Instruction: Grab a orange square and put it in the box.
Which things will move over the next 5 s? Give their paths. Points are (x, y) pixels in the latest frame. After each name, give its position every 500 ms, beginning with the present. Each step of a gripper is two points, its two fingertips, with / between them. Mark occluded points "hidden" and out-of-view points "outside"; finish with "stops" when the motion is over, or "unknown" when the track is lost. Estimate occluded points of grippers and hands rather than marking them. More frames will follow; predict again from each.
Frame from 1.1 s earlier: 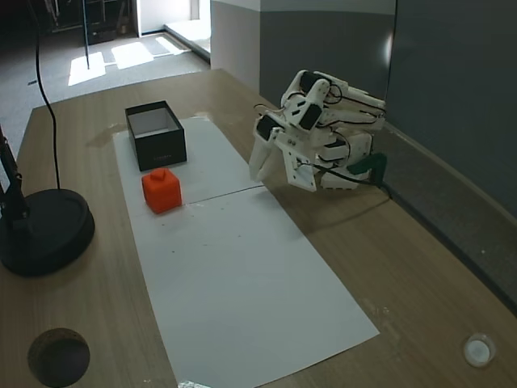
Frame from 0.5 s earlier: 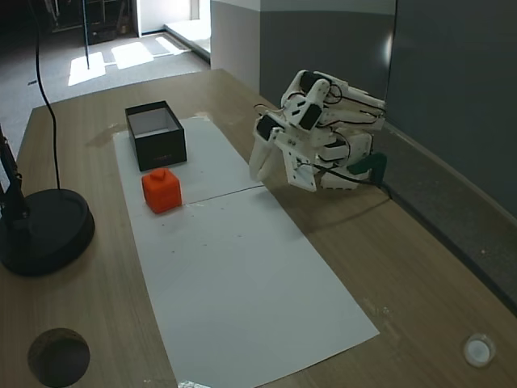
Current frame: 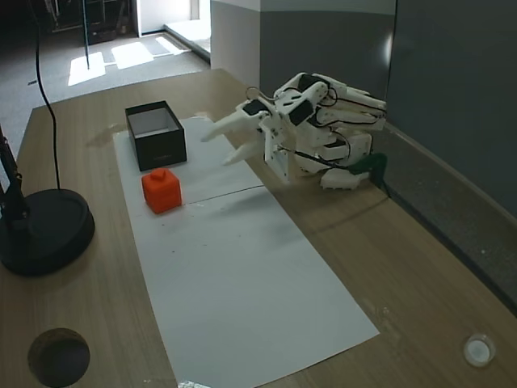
orange cube: (162, 191) (162, 191) (162, 191) (162, 191) (159, 168) (154, 111) (148, 54) (153, 86) (153, 113) (149, 136) (149, 136)
white robot gripper: (202, 140)/(224, 164) (184, 152)/(215, 167) (166, 163)/(206, 169) (154, 179)/(196, 177) (146, 165)/(185, 161) (142, 105)/(174, 108) (138, 46)/(163, 56) (142, 81)/(165, 86) (149, 84)/(169, 89) (160, 65)/(174, 72) (239, 33)/(242, 39)

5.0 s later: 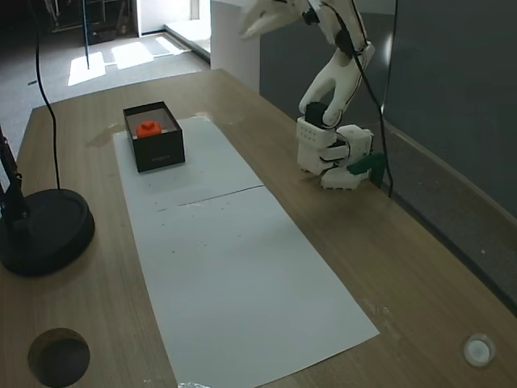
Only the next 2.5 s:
white robot gripper: (239, 33)/(242, 39) (276, 57)/(278, 64) (277, 68)/(278, 74) (252, 98)/(253, 104) (240, 145)/(244, 150) (249, 173)/(255, 176)

